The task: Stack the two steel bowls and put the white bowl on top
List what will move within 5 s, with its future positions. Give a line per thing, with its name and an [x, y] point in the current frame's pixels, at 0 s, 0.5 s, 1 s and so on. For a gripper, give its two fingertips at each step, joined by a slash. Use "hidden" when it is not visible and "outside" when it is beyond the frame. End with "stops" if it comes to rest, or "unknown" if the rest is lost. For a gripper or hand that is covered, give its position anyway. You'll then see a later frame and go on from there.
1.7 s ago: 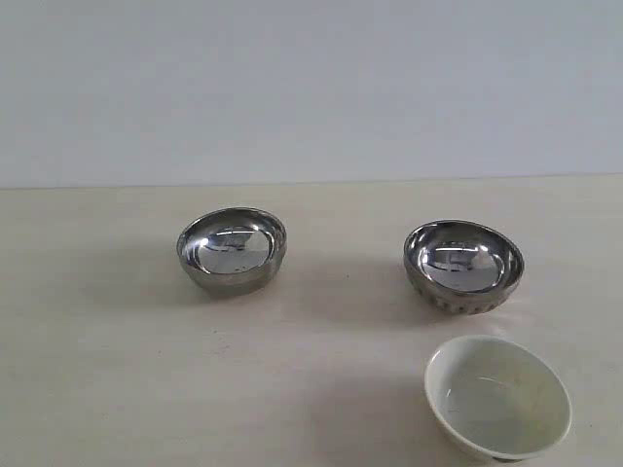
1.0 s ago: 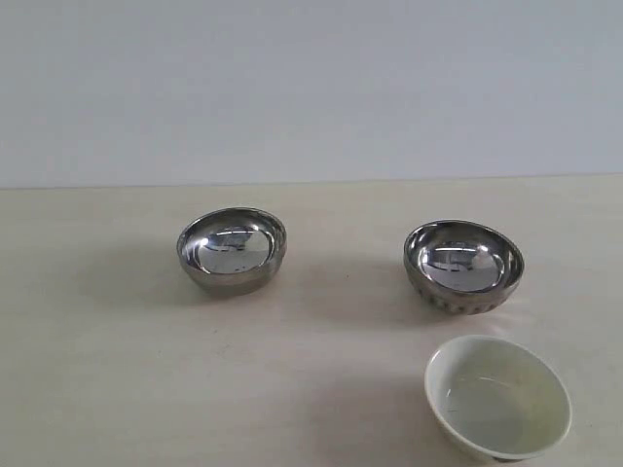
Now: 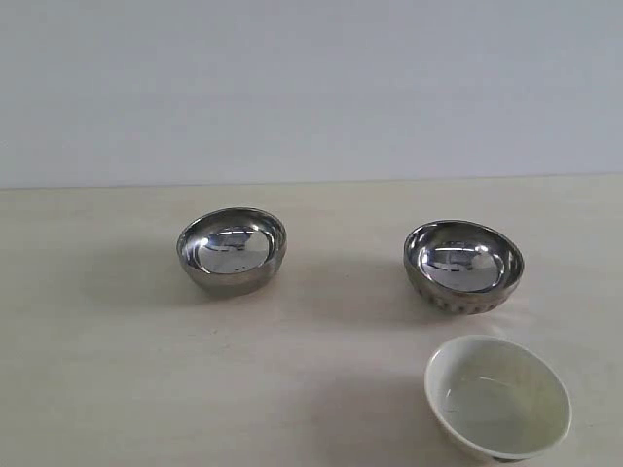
smooth steel bowl: [232, 252] [232, 252] [232, 252] [232, 252] [232, 252] [232, 254] [239, 254] [252, 245] [295, 331] [299, 356] [294, 367]
robot's left gripper: outside outside outside/[19, 218] [100, 241]/[163, 222] [170, 255]/[230, 240] [184, 262]/[219, 252] [209, 264]/[214, 262] [224, 244]/[230, 242] [266, 309]/[272, 309] [258, 342]/[265, 343] [258, 344]/[265, 345]

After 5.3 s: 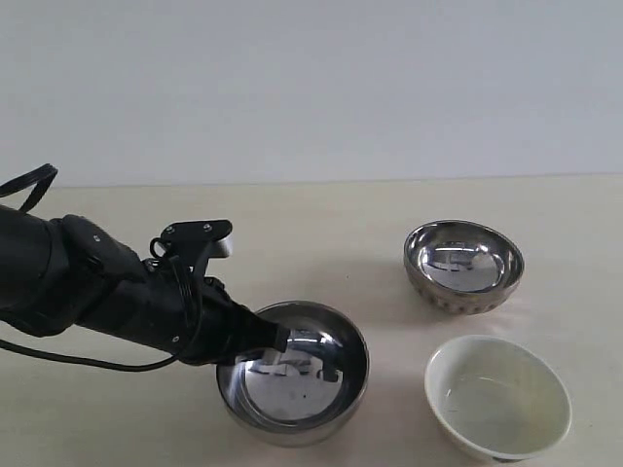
robot's left gripper: [260, 346]/[266, 347] [261, 350]/[267, 351] [258, 355]/[264, 356] [247, 330]/[291, 336] [261, 258]/[268, 259] [205, 227]/[209, 228] [74, 158]/[78, 158] [23, 153]/[27, 153] outside stops

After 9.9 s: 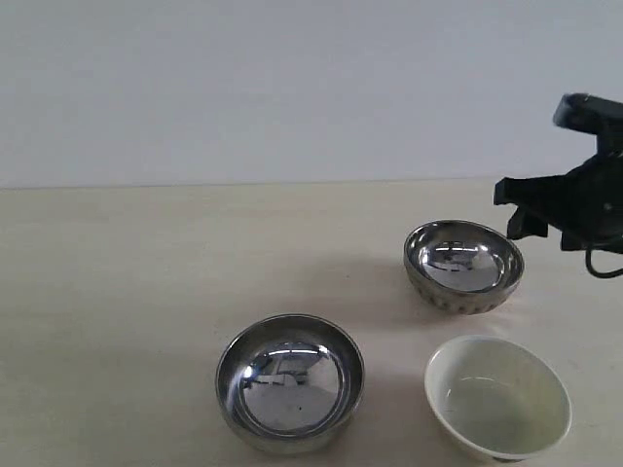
dimpled steel bowl: [463, 267] [463, 267] [443, 270] [417, 260] [390, 246] [311, 298] [290, 346] [287, 354] [288, 357] [289, 364] [290, 369]
robot's right gripper: [508, 235]/[559, 246] [493, 279]/[540, 288] [480, 283]/[488, 284] [478, 253]/[482, 253] [430, 239]/[435, 239] [346, 280]/[350, 279] [327, 321]/[331, 320] [326, 332]/[331, 331] [326, 331]/[330, 330] [309, 325]/[342, 317] [302, 274]/[325, 269]

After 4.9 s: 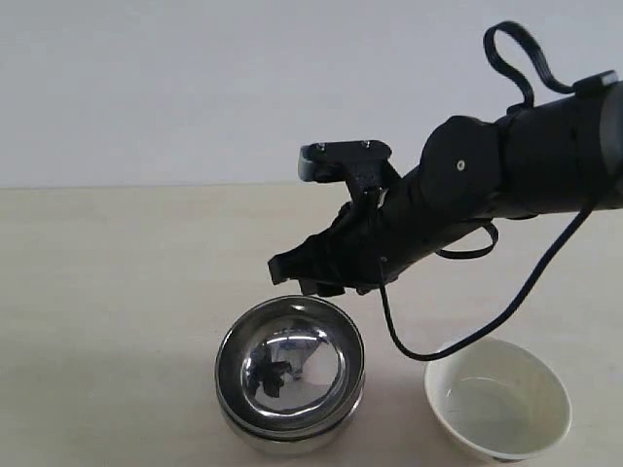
white ceramic bowl: [497, 399] [497, 399] [497, 399] [497, 399] [497, 399] [497, 399] [497, 399] [497, 399] [487, 396] [472, 355] [411, 297]
robot's right gripper: [298, 286]/[330, 279] [320, 309]/[320, 309] [321, 318]/[321, 318] [347, 225]/[347, 225] [575, 286]/[575, 286] [537, 353]/[586, 350] [514, 399]/[560, 401] [508, 399]/[554, 401] [499, 409]/[513, 409] [506, 358]/[506, 358] [441, 273]/[441, 273]

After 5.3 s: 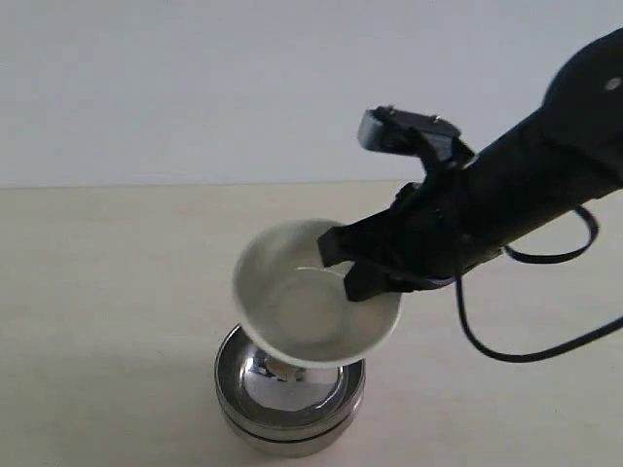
smooth steel bowl: [290, 384] [290, 384] [291, 384] [294, 382] [297, 381] [299, 378] stops
dimpled steel bowl: [290, 374] [290, 374] [291, 373] [294, 371] [297, 369] [299, 366] stops
white ceramic bowl: [317, 294] [302, 322] [291, 346] [296, 351] [301, 355] stops
robot's right gripper: [348, 290]/[348, 290] [320, 334]/[321, 334] [321, 341]/[322, 341] [288, 309]/[324, 307] [290, 284]/[322, 281] [320, 323]/[321, 323] [339, 187]/[339, 186] outside outside stops

